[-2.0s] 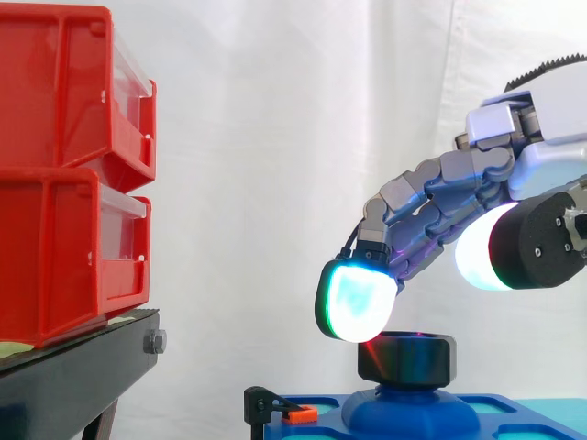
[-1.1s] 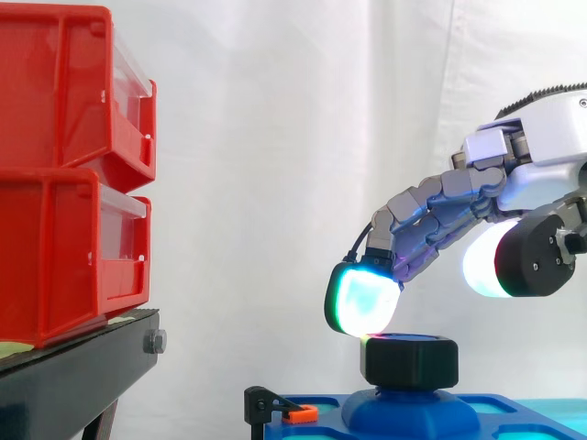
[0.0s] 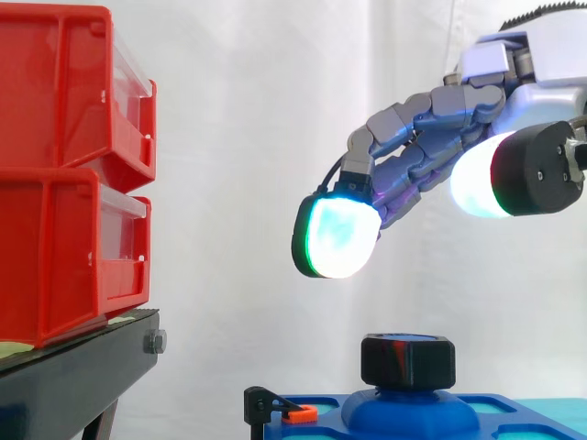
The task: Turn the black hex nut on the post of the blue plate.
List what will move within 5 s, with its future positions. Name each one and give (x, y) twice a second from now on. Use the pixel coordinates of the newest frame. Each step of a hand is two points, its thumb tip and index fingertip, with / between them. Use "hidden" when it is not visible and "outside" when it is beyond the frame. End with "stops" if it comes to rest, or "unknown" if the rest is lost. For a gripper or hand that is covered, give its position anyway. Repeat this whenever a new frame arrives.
five-fingered robot hand: (454, 191)/(337, 273) (476, 194)/(334, 279) (512, 273)/(379, 341) (499, 280)/(369, 331) (473, 311)/(350, 351) (458, 312)/(339, 352) (463, 307)/(345, 347) (468, 313)/(347, 347) (461, 307)/(348, 338) (456, 304)/(345, 336) (457, 306)/(337, 341)

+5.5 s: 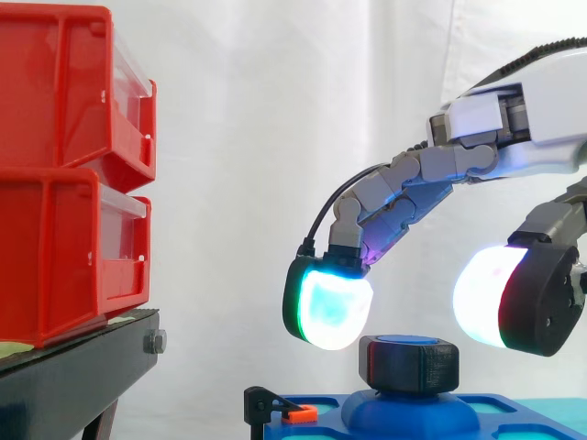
five-fingered robot hand: (458, 308)/(329, 346) (465, 313)/(337, 347) (472, 317)/(345, 349) (477, 318)/(353, 349) (473, 304)/(360, 342) (419, 300)/(302, 337) (430, 356)/(316, 392) (442, 345)/(336, 387) (455, 346)/(349, 388) (459, 345)/(351, 384) (456, 337)/(348, 376)

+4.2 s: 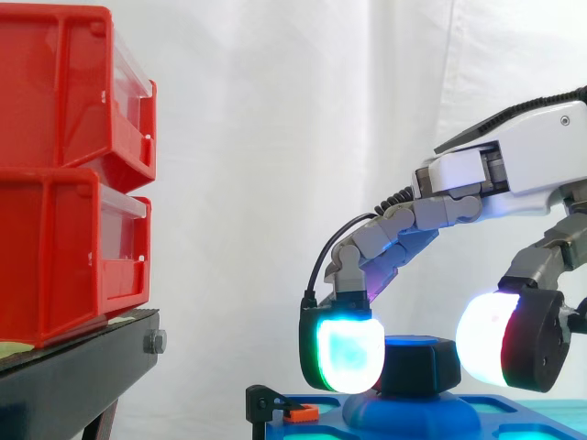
five-fingered robot hand: (460, 350)/(352, 390) (458, 342)/(350, 381) (455, 334)/(347, 372) (451, 329)/(345, 368) (442, 323)/(342, 361) (432, 314)/(338, 350) (442, 316)/(349, 352) (428, 299)/(338, 334) (415, 281)/(328, 317) (417, 287)/(329, 331) (429, 309)/(337, 365)

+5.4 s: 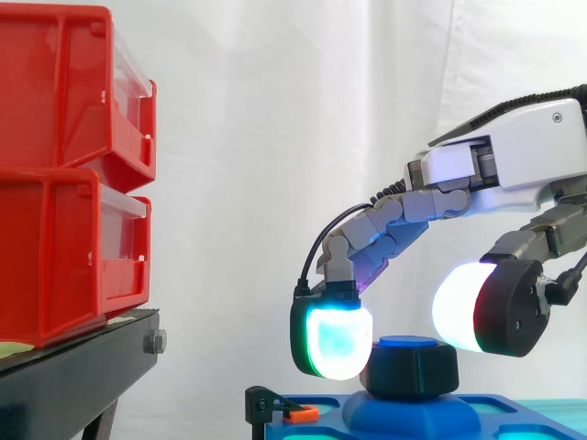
five-fingered robot hand: (437, 320)/(339, 376) (435, 313)/(337, 368) (439, 315)/(338, 365) (442, 308)/(348, 360) (440, 283)/(358, 341) (423, 269)/(344, 329) (397, 269)/(317, 331) (400, 279)/(319, 343) (416, 295)/(332, 359) (428, 304)/(344, 364) (435, 301)/(355, 359)

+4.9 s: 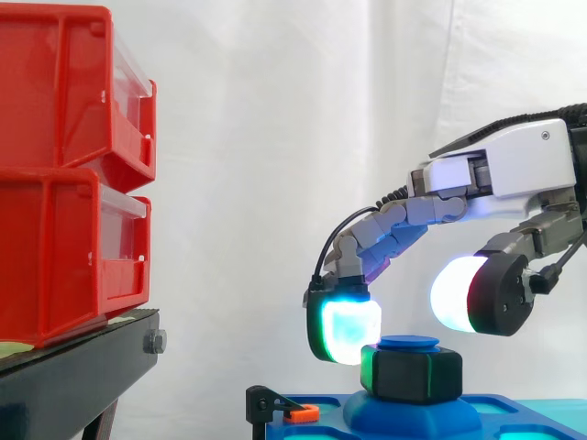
five-fingered robot hand: (435, 305)/(353, 362) (437, 285)/(363, 346) (413, 241)/(340, 309) (399, 244)/(324, 314) (396, 260)/(321, 333) (399, 269)/(321, 342) (398, 264)/(320, 338) (404, 280)/(323, 354) (412, 294)/(330, 368) (418, 294)/(337, 365) (425, 294)/(345, 358)

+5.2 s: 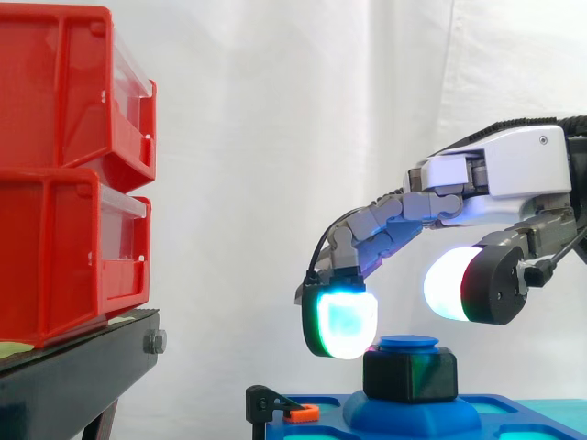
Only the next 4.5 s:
five-fingered robot hand: (427, 294)/(349, 356) (409, 250)/(330, 315) (403, 284)/(298, 306) (416, 344)/(292, 323) (425, 381)/(300, 352) (430, 396)/(307, 367) (438, 406)/(315, 378) (443, 410)/(326, 391) (443, 411)/(329, 395) (444, 412)/(331, 399)

